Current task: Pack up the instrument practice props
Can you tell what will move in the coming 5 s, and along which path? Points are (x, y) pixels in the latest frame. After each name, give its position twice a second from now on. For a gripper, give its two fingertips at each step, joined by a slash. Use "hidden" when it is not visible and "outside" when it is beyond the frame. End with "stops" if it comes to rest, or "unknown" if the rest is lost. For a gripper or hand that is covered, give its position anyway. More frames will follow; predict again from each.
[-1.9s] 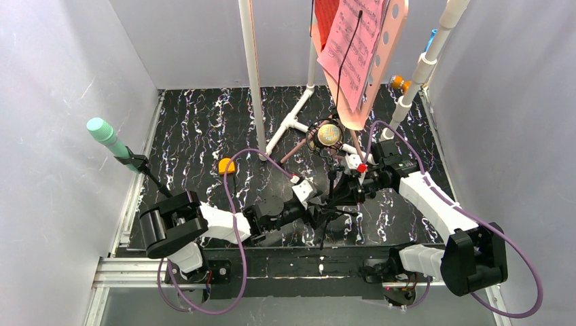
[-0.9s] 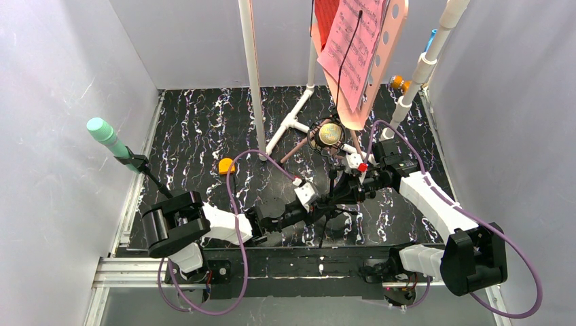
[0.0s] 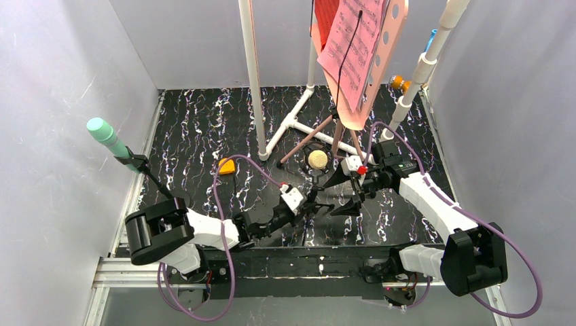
gold microphone on black tripod: (313, 187) (308, 185) (306, 184) stops
robot's left gripper: (313, 200)/(314, 201) (301, 194)/(302, 194) (298, 194)/(299, 195) (295, 194)/(296, 195) (292, 194)/(296, 198) (278, 193)/(298, 209) (273, 194)/(292, 215) (281, 183)/(298, 206) (286, 177)/(298, 193) (292, 182)/(299, 192) (296, 186)/(297, 188)

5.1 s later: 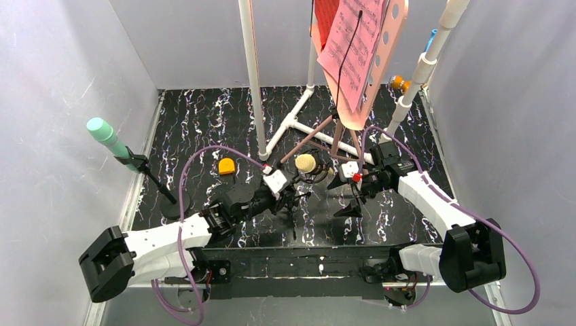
gold microphone on black tripod: (301, 184) (283, 185) (250, 174) (220, 151) (214, 128) (210, 105) (205, 86) (199, 87) (193, 88) stops
robot's left gripper: (293, 187)/(295, 190) (274, 187)/(277, 190) (241, 176)/(244, 178) (217, 152)/(221, 152) (221, 114)/(224, 114) (209, 92)/(212, 92) (200, 87)/(203, 86) (195, 97)/(203, 95) (187, 102)/(211, 95) (218, 122)/(240, 121) (231, 143)/(252, 146)

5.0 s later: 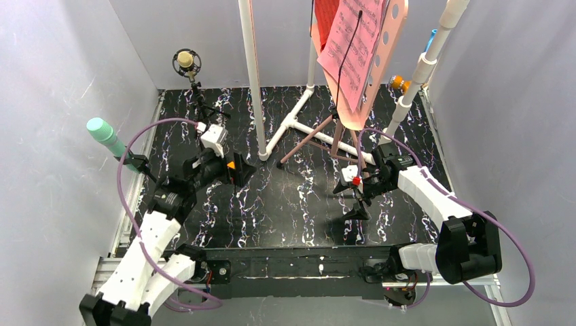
mint green microphone: (112, 144) (112, 144) (112, 144) (112, 142) (111, 138) (115, 134) (140, 127) (194, 121) (253, 132) (311, 150) (324, 145)
black round-base microphone stand: (161, 189) (161, 189) (161, 189) (161, 188) (161, 186) (164, 183) (183, 179) (228, 180) (268, 193) (293, 196) (304, 188)
robot's left gripper: (234, 157)/(256, 167) (205, 177)/(231, 175) (172, 185)/(198, 172) (152, 184)/(171, 171) (143, 181)/(152, 173) (151, 173)/(152, 173) (177, 167)/(179, 166) (236, 166)/(237, 167) (280, 186)/(281, 187) (306, 181)/(307, 182) (311, 172)/(315, 179)

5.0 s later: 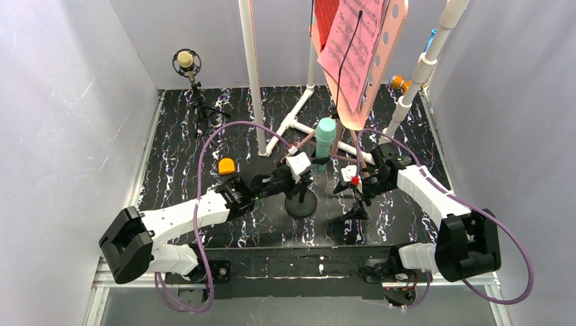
mint green microphone: (324, 145) (318, 137) (318, 137) (318, 137) (318, 137) (318, 137) (318, 137) (321, 139) (328, 140) (333, 139) (336, 141)
robot's left gripper: (313, 177)/(314, 179) (299, 166)/(312, 185) (283, 165)/(300, 189) (283, 159)/(300, 184) (285, 153)/(303, 179) (296, 145)/(310, 170) (301, 149)/(311, 166) (314, 151)/(319, 162) (321, 152)/(326, 161) (325, 150)/(330, 159) (328, 151)/(332, 160)
robot's right gripper: (341, 219)/(334, 194) (341, 219)/(334, 194) (344, 207)/(340, 180) (345, 173)/(341, 142) (346, 154)/(341, 125) (342, 158)/(336, 130) (335, 160)/(327, 133) (331, 160)/(323, 133) (329, 158)/(321, 134) (330, 157)/(322, 138) (334, 152)/(328, 134)

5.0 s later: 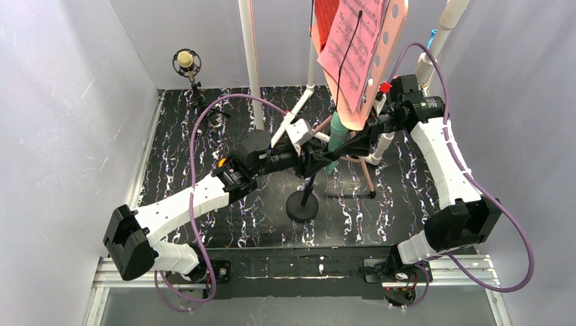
mint green microphone: (337, 141) (340, 142) (341, 144) (341, 144) (341, 144) (345, 145) (363, 143) (373, 150) (374, 171) (373, 185) (373, 189)
robot's left gripper: (328, 151)/(332, 160) (331, 151)/(335, 161) (306, 148)/(320, 174) (313, 152)/(321, 172) (322, 159)/(324, 165) (320, 160)/(322, 165) (310, 156)/(317, 175) (287, 155)/(301, 181) (310, 196)/(318, 222) (342, 200)/(365, 218) (371, 206)/(376, 210)
robot's right gripper: (334, 152)/(328, 134) (333, 148)/(330, 137) (334, 150)/(331, 139) (334, 150)/(331, 138) (334, 151)/(331, 139) (339, 149)/(337, 138) (356, 145)/(356, 134) (363, 158)/(364, 147) (362, 183)/(362, 172) (361, 189)/(360, 180) (360, 188)/(359, 181)

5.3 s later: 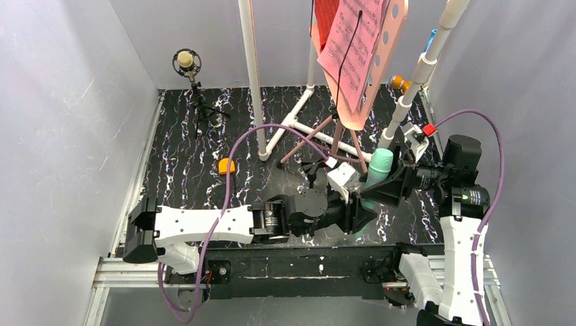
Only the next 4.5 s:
mint green microphone: (373, 191) (327, 183) (276, 163) (238, 149) (233, 149) (234, 139) (242, 136) (248, 139) (254, 141) (254, 141)
robot's left gripper: (370, 206)/(376, 212) (349, 207)/(354, 214) (320, 202)/(325, 209) (265, 178)/(272, 183) (237, 165)/(244, 166) (236, 161)/(242, 160) (237, 148)/(243, 147) (245, 145)/(251, 144) (233, 143)/(252, 141) (196, 81)/(221, 76)
robot's right gripper: (360, 192)/(359, 177) (360, 196)/(359, 174) (359, 195)/(359, 172) (354, 189)/(362, 171) (354, 196)/(361, 176) (354, 197)/(362, 176) (355, 198)/(362, 176) (354, 199)/(362, 177) (354, 200)/(361, 177) (351, 203)/(358, 179)

